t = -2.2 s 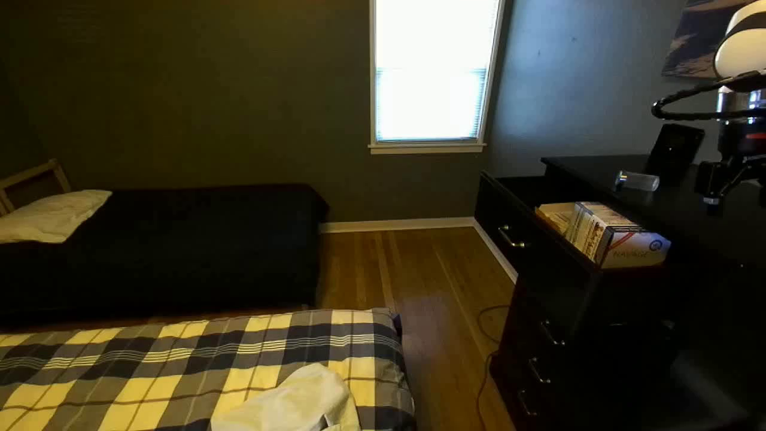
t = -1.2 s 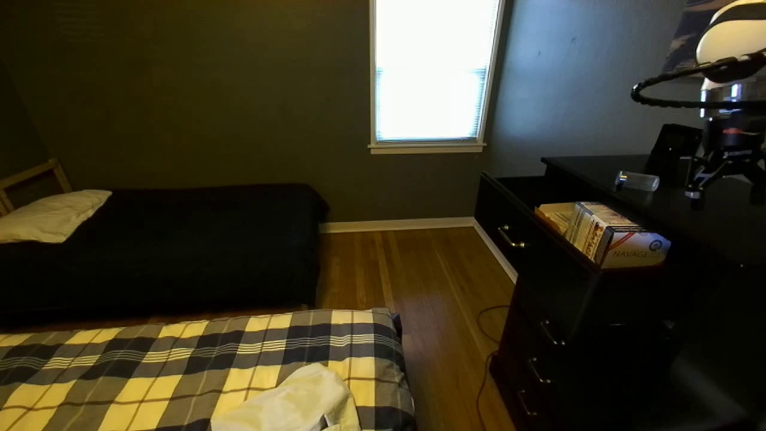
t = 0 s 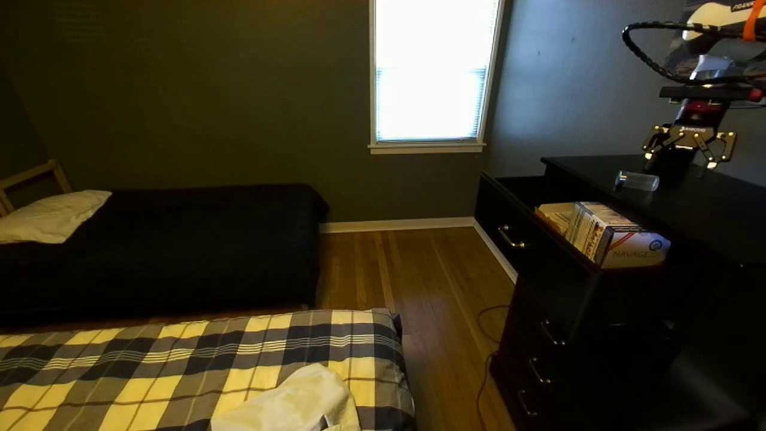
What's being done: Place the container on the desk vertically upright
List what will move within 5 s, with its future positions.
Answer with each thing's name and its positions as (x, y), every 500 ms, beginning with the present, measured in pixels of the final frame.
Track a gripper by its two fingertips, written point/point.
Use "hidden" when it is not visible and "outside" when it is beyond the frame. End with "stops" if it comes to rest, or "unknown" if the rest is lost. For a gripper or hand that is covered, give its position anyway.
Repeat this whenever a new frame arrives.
gripper: (699, 180)/(652, 172) (658, 170)/(626, 160) (646, 170)/(622, 159) (644, 170)/(623, 159) (637, 175)/(625, 163) (636, 180)/(627, 168) (643, 185)/(634, 172) (640, 185)/(630, 172) stops

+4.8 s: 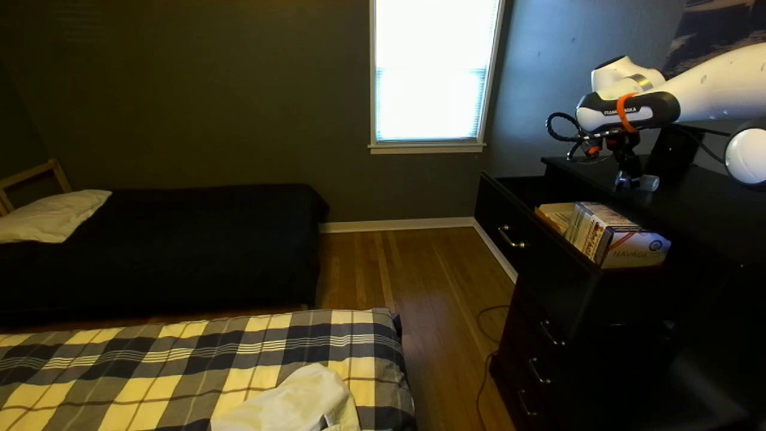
small clear container with silver cap: (637, 182) (637, 181) (636, 172) (650, 152) (653, 144) (642, 143) (633, 153) (627, 161) (622, 168) stops
gripper: (636, 186)/(626, 173) (632, 187)/(623, 176) (631, 180)/(625, 173) (645, 155)/(640, 148) (646, 147)/(642, 141) (637, 144)/(634, 137) (630, 155)/(626, 149) (627, 165)/(621, 160) (622, 170)/(617, 165) (624, 171)/(615, 163) (644, 172)/(630, 161)

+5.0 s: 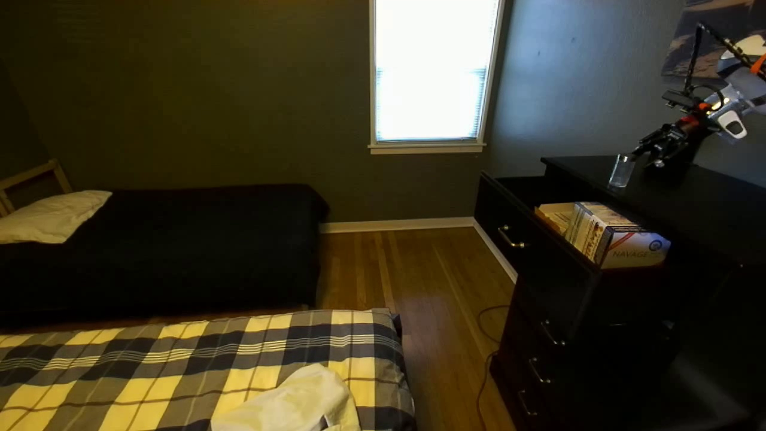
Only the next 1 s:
gripper: (644, 172)/(630, 161) (673, 153)/(653, 142) (692, 126)/(654, 118)

